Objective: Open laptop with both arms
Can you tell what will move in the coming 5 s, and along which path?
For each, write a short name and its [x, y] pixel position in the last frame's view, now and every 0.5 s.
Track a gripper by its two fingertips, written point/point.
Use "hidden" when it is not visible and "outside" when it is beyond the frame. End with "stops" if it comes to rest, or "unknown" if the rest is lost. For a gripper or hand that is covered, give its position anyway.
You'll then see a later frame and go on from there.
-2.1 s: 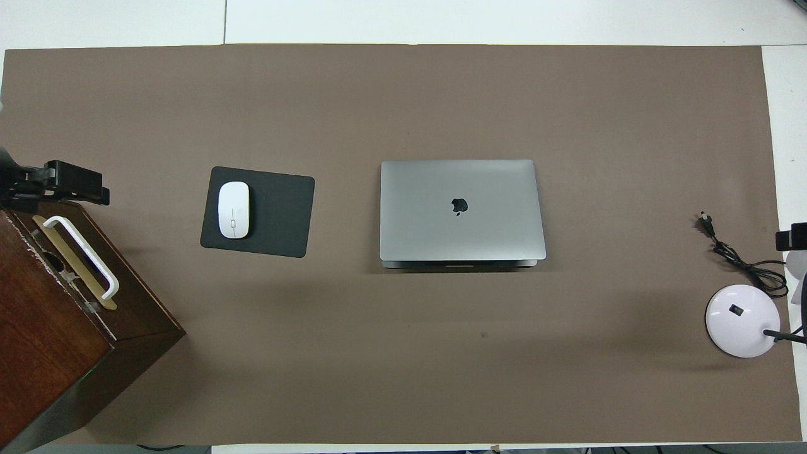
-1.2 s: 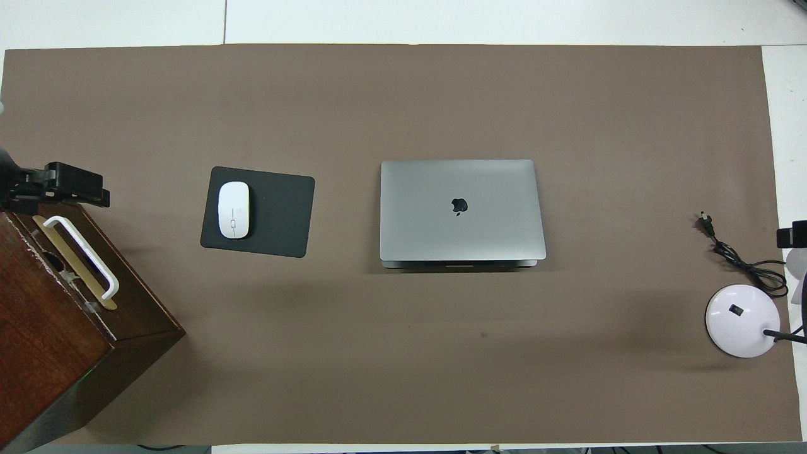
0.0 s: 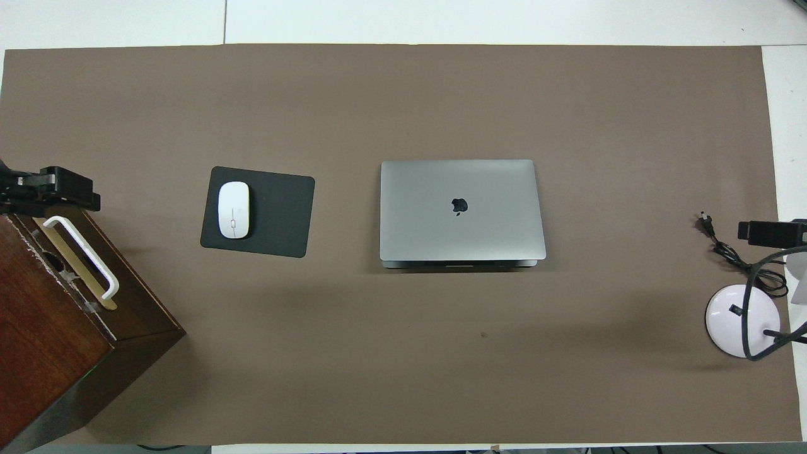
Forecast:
robot's left gripper: [91, 201]/[37, 208] [73, 206]/[72, 206] [99, 199]/[99, 199] [180, 221]/[180, 221] [250, 251]/[249, 251] [301, 266]/[301, 266] [355, 278]/[355, 277] [371, 279]/[370, 279] [378, 271]/[378, 270] [385, 259]/[385, 259] [392, 249]/[391, 249]
robot's right gripper: outside/[745, 229] [743, 232]/[683, 223] [576, 246]/[536, 216] [498, 254]/[472, 219] [454, 248]/[432, 219] [451, 256]/[430, 228] [456, 284]/[436, 258] [466, 280]/[448, 253] [477, 273]/[458, 245] [477, 268]/[459, 240] [472, 255]/[454, 226]

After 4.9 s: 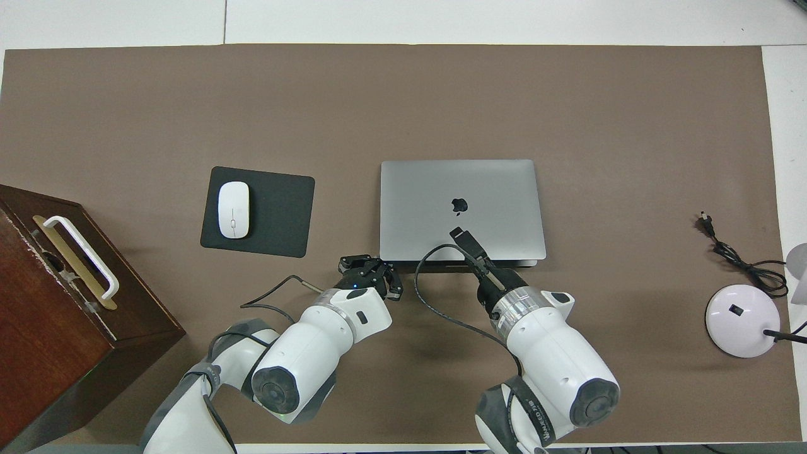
silver laptop: [462, 213] [462, 213] [462, 213] [463, 213] [463, 213] [463, 213] [463, 212] [462, 212] [462, 209] [462, 202] [463, 194]
robot's right gripper: [473, 260]/[455, 231] [472, 251]/[455, 222] [469, 250]/[450, 220] [460, 242]/[440, 210] [455, 236]/[434, 202] [454, 227]/[431, 191] [469, 203]/[444, 163] [480, 184]/[454, 142] [494, 158]/[466, 114] [503, 141]/[474, 98] [513, 127]/[483, 84]

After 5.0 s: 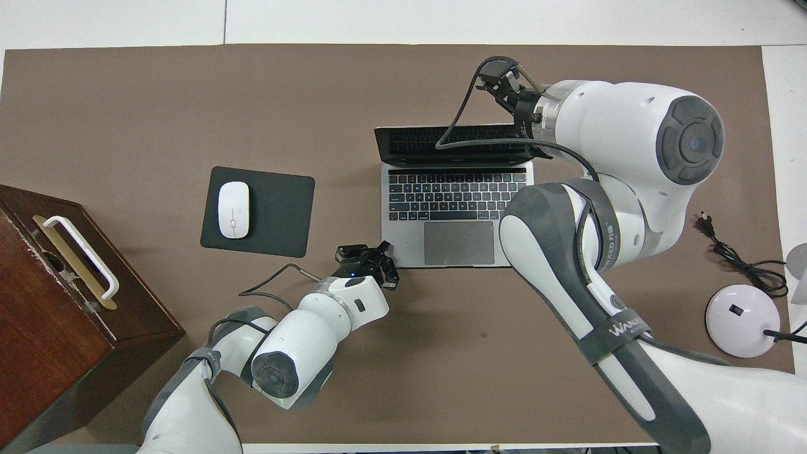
robot's left gripper: [387, 242]/[386, 242] [387, 242]/[386, 242] [387, 242]/[386, 242] [392, 236]/[391, 236] [382, 235]/[382, 235] [344, 236]/[344, 236] [248, 221]/[248, 221] [170, 205]/[133, 209] [92, 199]/[23, 214] [83, 193]/[15, 208] [102, 198]/[35, 212]
robot's right gripper: [513, 127]/[483, 84] [512, 127]/[481, 84] [527, 151]/[488, 110] [680, 192]/[620, 165] outside/[762, 223] outside/[772, 214] outside/[761, 199] outside/[755, 189] outside/[765, 193] stops

